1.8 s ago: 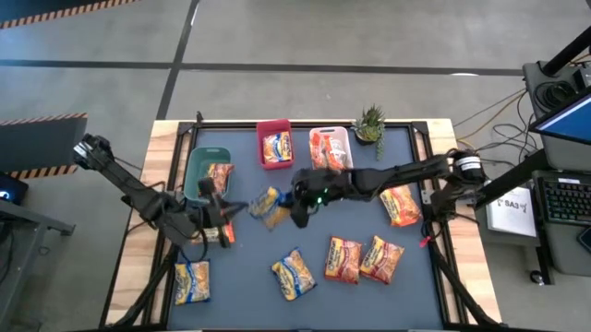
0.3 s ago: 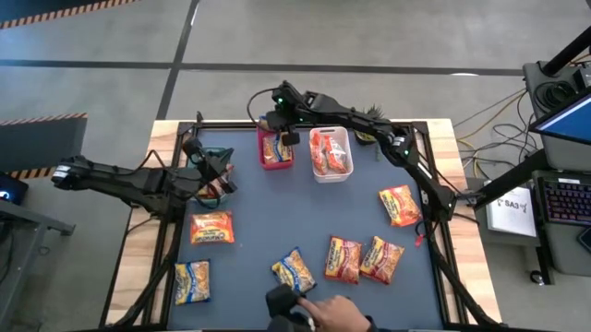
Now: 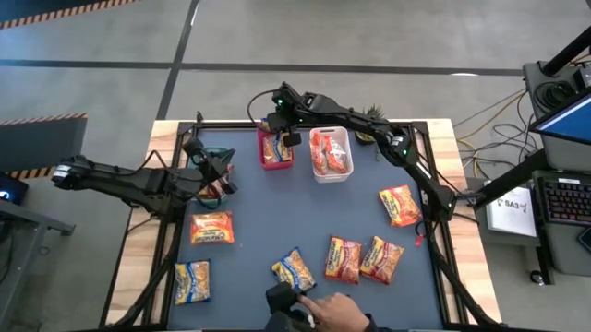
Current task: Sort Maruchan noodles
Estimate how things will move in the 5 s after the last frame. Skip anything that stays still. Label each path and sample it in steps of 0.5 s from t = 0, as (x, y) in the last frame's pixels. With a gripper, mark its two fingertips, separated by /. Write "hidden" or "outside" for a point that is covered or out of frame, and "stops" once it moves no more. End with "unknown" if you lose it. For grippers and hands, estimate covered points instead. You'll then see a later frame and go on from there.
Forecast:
robot's left gripper: (234, 150)/(234, 150) (235, 151)/(235, 151) (236, 151)/(236, 151) (236, 151)/(236, 151) (244, 158)/(244, 158) (252, 173)/(252, 173) (253, 176)/(253, 176) (264, 198)/(264, 198) (282, 212)/(282, 212) (289, 217)/(289, 217) (286, 204)/(286, 204)
robot's right gripper: (277, 123)/(276, 118) (277, 127)/(276, 122) (275, 118)/(274, 109) (276, 114)/(276, 105) (276, 147)/(275, 139) (270, 196)/(267, 189) (283, 222)/(280, 214) (292, 228)/(291, 220) (318, 252)/(316, 243) (346, 262)/(346, 261) (333, 256)/(333, 256)

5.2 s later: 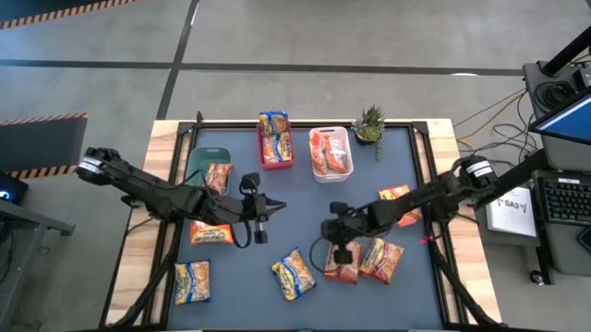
dark red ramen packet: (343, 261) (342, 261) (315, 235) (315, 235) (316, 234) (316, 235) (315, 235) (314, 236) (313, 235) (312, 234) (309, 226)
robot's left gripper: (286, 204)/(286, 204) (286, 203)/(286, 203) (285, 204)/(285, 204) (291, 217)/(291, 217) (304, 218)/(304, 218) (300, 221)/(300, 221) (297, 223)/(297, 223) (298, 224)/(298, 224) (298, 224)/(298, 224) (298, 224)/(298, 224) (294, 214)/(294, 214)
robot's right gripper: (325, 239)/(325, 239) (349, 260)/(349, 260) (318, 232)/(318, 232) (327, 226)/(327, 226) (337, 217)/(337, 217) (329, 232)/(334, 226) (320, 234)/(328, 226) (311, 238)/(317, 231) (310, 237)/(316, 231) (311, 235)/(313, 231) (309, 228)/(311, 223)

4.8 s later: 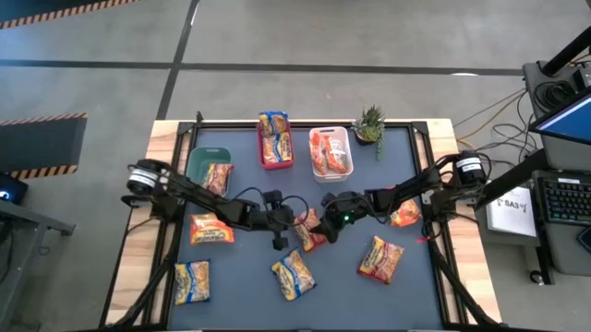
dark red ramen packet: (311, 230) (306, 220) (302, 219) (304, 219) (305, 219) (306, 219) (304, 218) (293, 204) (235, 159) (212, 166) (211, 169)
robot's left gripper: (294, 219)/(294, 219) (292, 210)/(292, 212) (293, 204)/(295, 219) (301, 206)/(303, 223) (303, 210)/(305, 222) (304, 212)/(305, 220) (302, 212)/(303, 219) (293, 200)/(294, 208) (231, 157)/(237, 163) (202, 155)/(209, 158) (195, 160)/(202, 162)
robot's right gripper: (310, 231)/(312, 226) (308, 224)/(308, 217) (307, 226)/(307, 217) (307, 225)/(307, 216) (307, 225)/(307, 216) (306, 225)/(306, 216) (306, 225)/(306, 212) (316, 217)/(315, 198) (321, 203)/(321, 184) stops

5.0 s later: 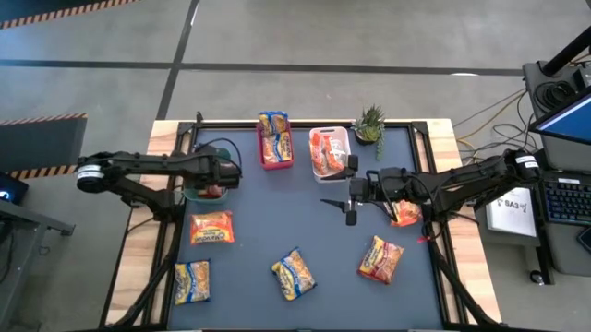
robot's left gripper: (195, 160)/(202, 162) (195, 160)/(207, 163) (210, 148)/(223, 153) (231, 166)/(241, 171) (222, 169)/(231, 174) (219, 168)/(228, 173) (222, 171)/(224, 172) (213, 164)/(213, 164) (212, 157)/(212, 157) (205, 162)/(205, 162) (224, 183)/(224, 183)

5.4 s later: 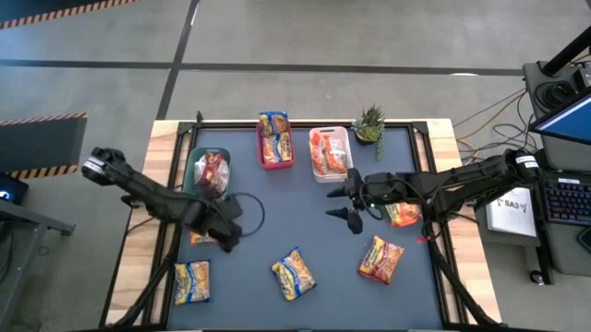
orange ramen packet: (211, 228) (211, 227) (211, 227) (214, 225) (251, 222) (274, 224) stops
robot's left gripper: (229, 219)/(229, 219) (218, 231)/(218, 243) (218, 232)/(219, 244) (220, 238)/(221, 239) (266, 233)/(266, 233) (279, 218)/(279, 218) (263, 227)/(263, 227) (255, 230)/(255, 230) stops
robot's right gripper: (326, 212)/(327, 197) (326, 211)/(327, 196) (327, 212)/(327, 197) (328, 212)/(328, 197) (327, 212)/(327, 196) (318, 221)/(316, 204) (296, 229)/(298, 217) (290, 234)/(296, 225) (279, 227)/(285, 220) (273, 230)/(276, 224) (274, 230)/(277, 225)

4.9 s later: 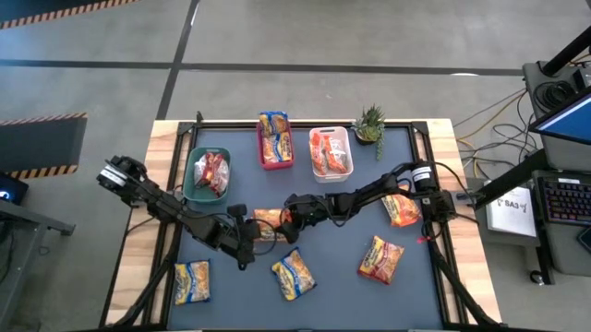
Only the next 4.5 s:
orange ramen packet: (272, 225) (273, 221) (281, 207) (314, 151) (325, 120) (327, 122) (331, 126) (334, 128) stops
robot's left gripper: (259, 232)/(259, 232) (256, 226)/(256, 226) (251, 191)/(251, 191) (250, 183)/(250, 183) stops
robot's right gripper: (274, 230)/(277, 225) (274, 229)/(276, 225) (281, 217)/(282, 212) (322, 161)/(326, 156) (334, 129)/(336, 122) (334, 124)/(331, 117) (337, 126)/(335, 120) (337, 132)/(334, 126) (339, 129)/(335, 119) (334, 127)/(334, 119)

